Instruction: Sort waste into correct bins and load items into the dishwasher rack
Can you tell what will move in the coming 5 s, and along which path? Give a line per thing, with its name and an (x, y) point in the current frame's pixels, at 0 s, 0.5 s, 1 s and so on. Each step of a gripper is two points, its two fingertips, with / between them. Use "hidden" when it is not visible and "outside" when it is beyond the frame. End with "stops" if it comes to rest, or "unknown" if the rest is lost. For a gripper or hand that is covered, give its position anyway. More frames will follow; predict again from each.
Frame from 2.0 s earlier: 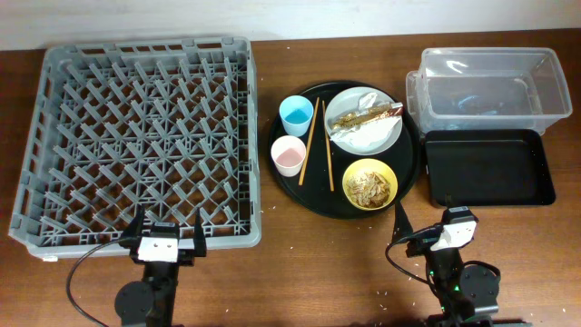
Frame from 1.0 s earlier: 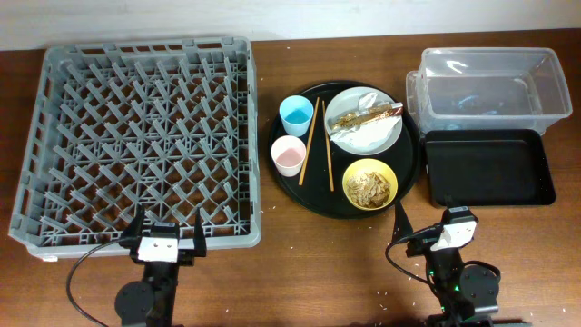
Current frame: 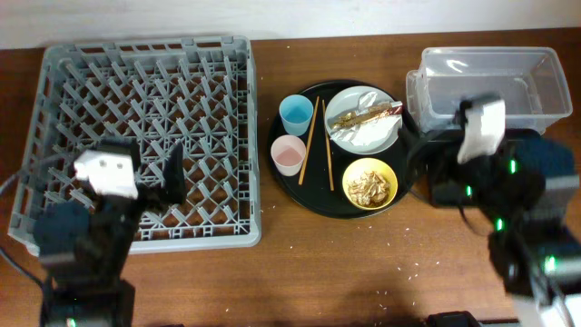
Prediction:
gold foil wrapper: (367, 116) (367, 116) (367, 116) hidden hidden hidden (463, 87) stops
crumpled white napkin: (365, 124) (365, 124) (365, 124) (365, 124) (420, 86) (448, 86) (465, 98) (472, 103) stops
yellow bowl: (369, 184) (369, 184) (369, 184) (369, 184) (369, 184) (369, 184) (369, 184) (373, 183) (402, 170) (456, 145) (478, 147)
food scraps: (369, 189) (369, 189) (369, 189) (369, 189) (369, 189) (369, 189) (369, 189) (372, 188) (403, 175) (463, 156) (480, 174)
robot's left gripper: (116, 136)/(177, 143) (134, 122)/(186, 126) (141, 125)/(191, 129) stops
robot's right gripper: (398, 126)/(451, 110) (357, 91)/(391, 91) (354, 118)/(387, 137) (367, 130)/(367, 130) (420, 67)/(420, 67) (458, 61)/(491, 87) (348, 132)/(381, 136) (343, 189)/(362, 186) (353, 176)/(354, 176) (455, 124)/(455, 124) (472, 143)/(472, 144)

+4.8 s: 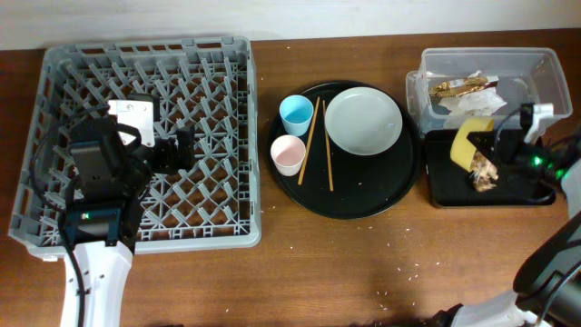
yellow bowl: (473, 143) (485, 153) (406, 140) (377, 156) (375, 173) stops
food scraps: (483, 171) (476, 180) stops
pink cup: (289, 155) (289, 155) (289, 155) (289, 155) (289, 155) (302, 144) (324, 124) (336, 111) (274, 135) (258, 126) (242, 116)
robot's left gripper: (141, 125)/(191, 128) (141, 125)/(191, 128) (141, 125)/(191, 128) (141, 125)/(191, 128) (141, 125)/(191, 128) (141, 125)/(191, 128) (165, 126)/(210, 135) (219, 138)/(238, 140) (257, 135)/(260, 114) (262, 145)/(262, 127) (261, 140)/(262, 128)
robot's right gripper: (469, 137)/(469, 137) (499, 145)/(499, 145) (486, 134)/(486, 134) (342, 163)/(342, 163) (341, 179)/(359, 177) (290, 148)/(305, 148) (342, 127)/(342, 127) (350, 115)/(350, 115) (285, 135)/(285, 135) (274, 132)/(274, 132) (262, 143)/(269, 141)

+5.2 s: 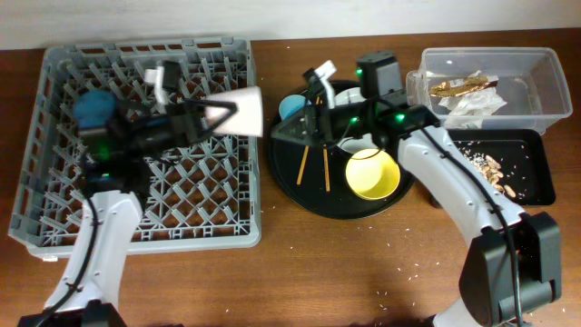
pink cup: (235, 112) (203, 105) (214, 170) (223, 183) (231, 193) stops
blue cup: (296, 115) (296, 115) (296, 115) (296, 115) (296, 115) (305, 115) (306, 114) (284, 105) (264, 119) (264, 120) (213, 116)
robot's left gripper: (237, 113)/(238, 109) (174, 87)/(185, 70) (202, 176)/(232, 172) (212, 175)/(244, 172) (170, 120)/(205, 110) (172, 120)/(207, 109) (253, 117)/(269, 112) (265, 121)/(267, 115) (267, 119)/(269, 116) (266, 119)/(267, 117) (196, 115)/(225, 115)
robot's right gripper: (274, 132)/(284, 131) (304, 134)/(327, 136) (311, 137)/(340, 140) (310, 131)/(339, 132) (298, 119)/(324, 125) (319, 119)/(319, 119) (320, 116)/(320, 116) (296, 105)/(296, 105) (275, 120)/(275, 120) (263, 119)/(273, 122) (308, 128)/(337, 141)

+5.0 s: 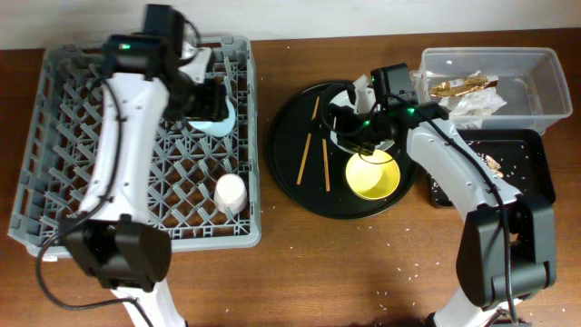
yellow bowl: (372, 174) (372, 174) (372, 174) (372, 174) (372, 174) (372, 174) (372, 174) (372, 174) (356, 157) (273, 71) (196, 44)
blue cup: (213, 116) (225, 132) stops
robot's left gripper: (196, 115)/(225, 115) (209, 133)/(244, 135) (209, 106)/(232, 107) (226, 128)/(233, 128) (224, 127)/(231, 127) (212, 118)/(232, 121) (307, 106)/(338, 113) (338, 162)/(353, 165) (354, 166)/(357, 167) (288, 98)/(288, 98) (159, 37)/(159, 37)
robot's right gripper: (308, 128)/(337, 141) (313, 138)/(341, 146) (316, 139)/(345, 145) (317, 140)/(346, 146) (317, 140)/(346, 146) (322, 137)/(352, 143) (447, 106)/(493, 128) (448, 110)/(494, 132) stops

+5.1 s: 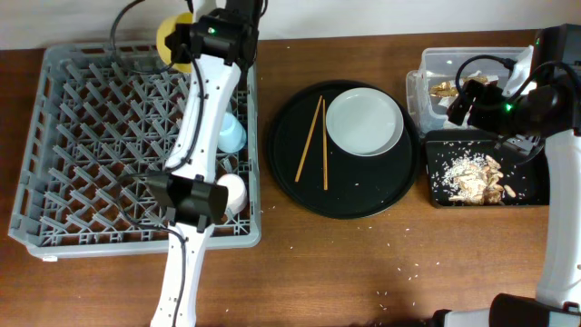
yellow bowl: (181, 42) (199, 57) (192, 55) (211, 62) (224, 82) (230, 90) stops
robot's left gripper: (169, 43)/(169, 43) (193, 57)/(193, 57) (188, 49)/(188, 49) (204, 59)/(204, 59) (216, 73)/(237, 79) (262, 51)/(299, 54) (330, 123)/(347, 123) (335, 138)/(347, 138) (345, 137)/(345, 137) (202, 13)/(202, 13) (122, 34)/(122, 34)

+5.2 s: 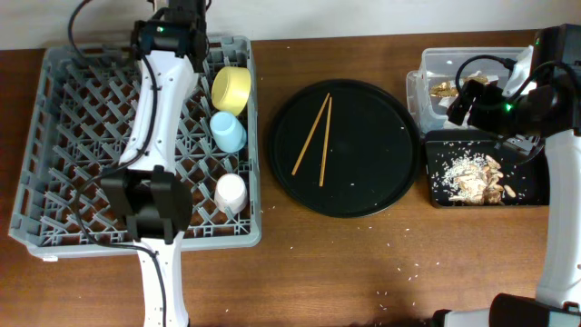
wooden chopstick: (310, 134) (310, 134) (310, 134) (310, 134) (301, 112) hidden hidden hidden hidden hidden (190, 183)
wooden chopstick: (326, 142) (326, 142) (326, 142) (326, 142) (326, 142) (326, 142) (326, 142) (326, 142) (300, 140) (268, 137) (235, 135)
robot's left gripper: (138, 48)/(138, 48) (148, 52)/(191, 63) (296, 97)/(326, 112) (303, 129)/(320, 138) (308, 137)/(308, 137) (242, 67)/(242, 67) (190, 164)/(190, 164) (221, 98)/(245, 100) (310, 156)/(327, 160) (322, 163)/(322, 163) (272, 98)/(272, 98)

